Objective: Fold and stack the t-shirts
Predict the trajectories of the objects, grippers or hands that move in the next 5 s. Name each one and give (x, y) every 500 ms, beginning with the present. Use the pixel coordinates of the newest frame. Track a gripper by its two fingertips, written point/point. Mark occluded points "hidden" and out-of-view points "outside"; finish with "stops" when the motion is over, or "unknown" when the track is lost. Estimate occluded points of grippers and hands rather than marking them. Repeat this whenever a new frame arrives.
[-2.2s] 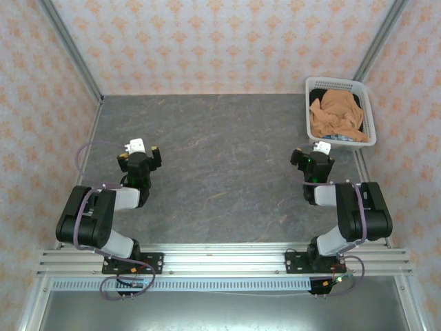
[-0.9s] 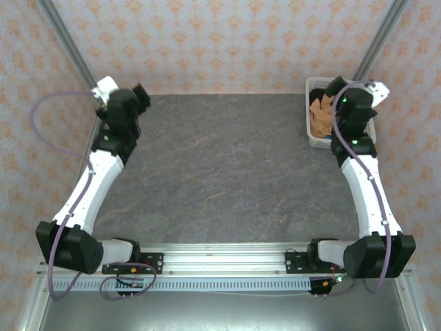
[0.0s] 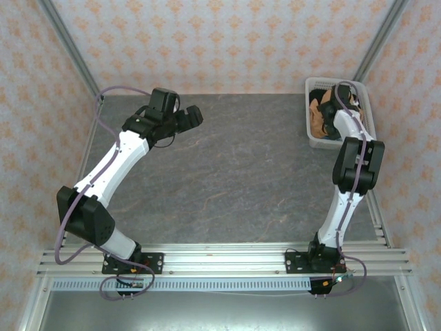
orange printed t-shirt: (336, 118) (335, 117) (276, 133) (218, 149) (195, 152) (195, 152) (193, 153) (192, 154) (190, 155) (183, 157) (180, 158)
robot's left gripper: (175, 125)/(197, 116) (175, 131)/(194, 123) (175, 132)/(193, 125) (156, 131)/(177, 122) (160, 169)/(181, 160) (172, 180)/(184, 171) (178, 166)/(179, 166) (151, 163)/(152, 163) (171, 175)/(183, 171) (186, 181)/(199, 177) (202, 195)/(224, 198)
robot's right gripper: (325, 112)/(334, 132) (334, 117)/(334, 117) (333, 46)/(334, 46) (218, 115)/(228, 119) (229, 128)/(245, 133) (233, 151)/(241, 153) (242, 181)/(242, 181) (233, 165)/(239, 166) (239, 179)/(247, 181) (214, 200)/(217, 200) (247, 157)/(260, 163)

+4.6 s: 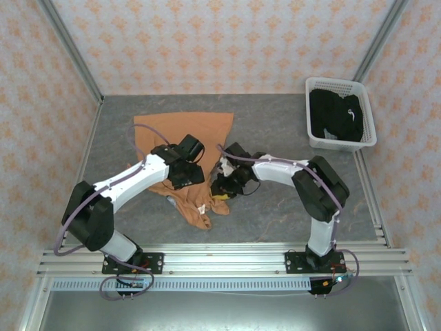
orange printed t-shirt: (182, 158) (180, 158) (175, 156) (168, 154) (178, 148) (200, 136) (210, 137) (205, 148) (199, 154) (197, 156) (202, 155)
robot's left gripper: (185, 183)/(199, 180) (204, 195)/(228, 200) (180, 197)/(181, 197) (163, 190)/(164, 190) (158, 179)/(159, 179) (143, 142)/(144, 142) (123, 98)/(124, 98) (164, 76)/(178, 69) (133, 151)/(150, 143) (123, 185)/(135, 176) (125, 183)/(139, 173)
robot's right gripper: (212, 196)/(217, 197) (249, 153)/(263, 160) (235, 132)/(248, 140) (219, 134)/(233, 140) (235, 139)/(235, 139) (273, 97)/(273, 97) (313, 80)/(313, 80) (289, 74)/(298, 82) (276, 127)/(288, 135) (244, 174)/(251, 179) (270, 164)/(277, 169)

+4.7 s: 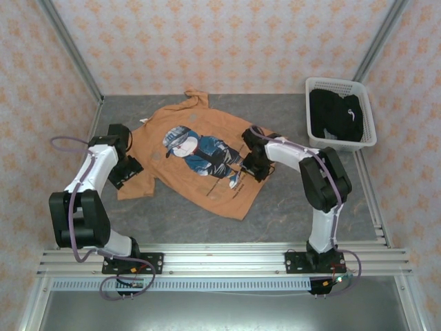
orange printed t-shirt: (197, 156) (204, 155) (212, 154) (216, 154) (216, 154) (216, 154) (216, 154) (217, 153) (211, 133) (207, 114) (205, 95)
robot's left gripper: (122, 184)/(135, 175) (138, 193)/(152, 185) (145, 211)/(161, 203) (158, 204)/(166, 199) (163, 196)/(163, 196) (162, 197)/(162, 197) (162, 196)/(162, 196) (162, 191)/(162, 191) (147, 134)/(147, 134) (97, 105)/(98, 105) (136, 69)/(137, 69)
robot's right gripper: (247, 174)/(254, 179) (280, 152)/(289, 158) (286, 173)/(298, 182) (283, 195)/(295, 207) (282, 193)/(290, 207) (280, 204)/(286, 215) (275, 193)/(282, 209) (276, 198)/(276, 199) (276, 118)/(276, 118) (298, 108)/(298, 108) (268, 85)/(268, 85)

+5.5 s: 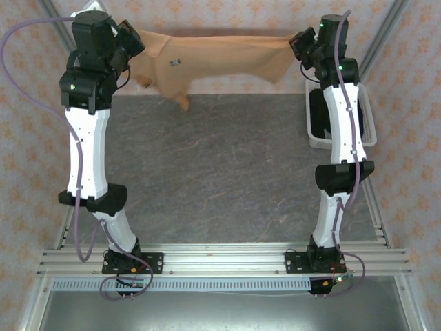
orange printed t-shirt: (204, 61) (221, 116) (224, 167) (227, 171) (229, 173) (230, 175) (231, 178) stops
robot's left gripper: (129, 31)/(129, 31) (169, 155)/(169, 155) (174, 207)/(174, 207) (175, 215)/(175, 214) (177, 215)/(177, 215) (177, 225)/(182, 221) (173, 165)/(178, 159) (181, 136)/(182, 134) (167, 141)/(172, 135) (187, 128)/(194, 122) (186, 126)/(191, 121)
robot's right gripper: (292, 41)/(292, 41) (292, 142)/(292, 142) (295, 189)/(295, 189) (305, 202)/(305, 202) (307, 209)/(307, 210) (308, 208)/(316, 213) (291, 175)/(299, 181) (272, 150)/(278, 154) (268, 151)/(274, 155) (268, 154)/(274, 158) (268, 156)/(274, 160)

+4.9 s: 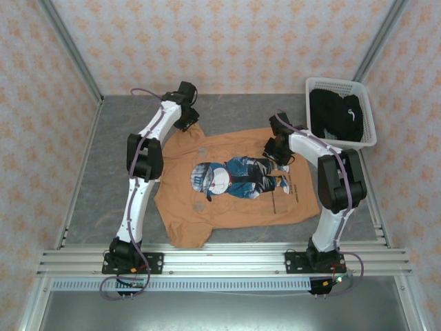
orange printed t-shirt: (229, 181) (229, 181) (229, 181) (229, 181) (230, 180) (230, 180) (230, 180) (230, 179) (223, 170) (217, 155) (217, 155)
robot's left gripper: (186, 127)/(191, 123) (188, 123)/(193, 118) (191, 129)/(194, 127) (193, 125)/(193, 124) (203, 115)/(203, 115) (206, 113)/(221, 111) (180, 125)/(185, 123) (188, 132)/(191, 130) (169, 121)/(171, 119) (160, 108)/(166, 98) (155, 152)/(163, 145)
robot's right gripper: (268, 156)/(274, 160) (267, 157)/(274, 161) (268, 157)/(274, 161) (267, 158)/(274, 162) (267, 159)/(274, 163) (267, 160)/(274, 164) (268, 145)/(274, 149) (274, 144)/(281, 148) (272, 136)/(278, 140) (264, 119)/(269, 125) (278, 117)/(284, 125)

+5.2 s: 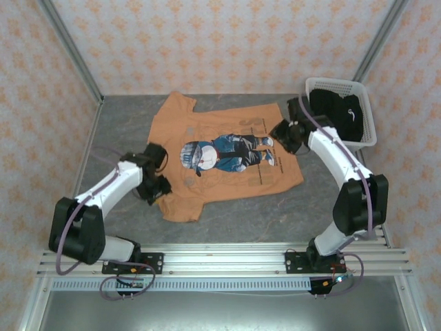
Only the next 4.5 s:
robot's left gripper: (157, 199)/(166, 194) (159, 218)/(169, 214) (169, 216)/(169, 216) (165, 223)/(165, 223) (157, 223)/(157, 223) (157, 224)/(157, 223) (157, 223)/(157, 223) (154, 222)/(154, 222) (158, 206)/(158, 206) (165, 167)/(166, 167)
robot's right gripper: (273, 136)/(281, 144) (264, 165)/(273, 172) (264, 171)/(273, 178) (292, 178)/(302, 186) (299, 185)/(303, 191) (293, 185)/(298, 191) (289, 182)/(293, 187) (294, 188)/(294, 188) (296, 202)/(296, 202) (296, 183)/(296, 183)

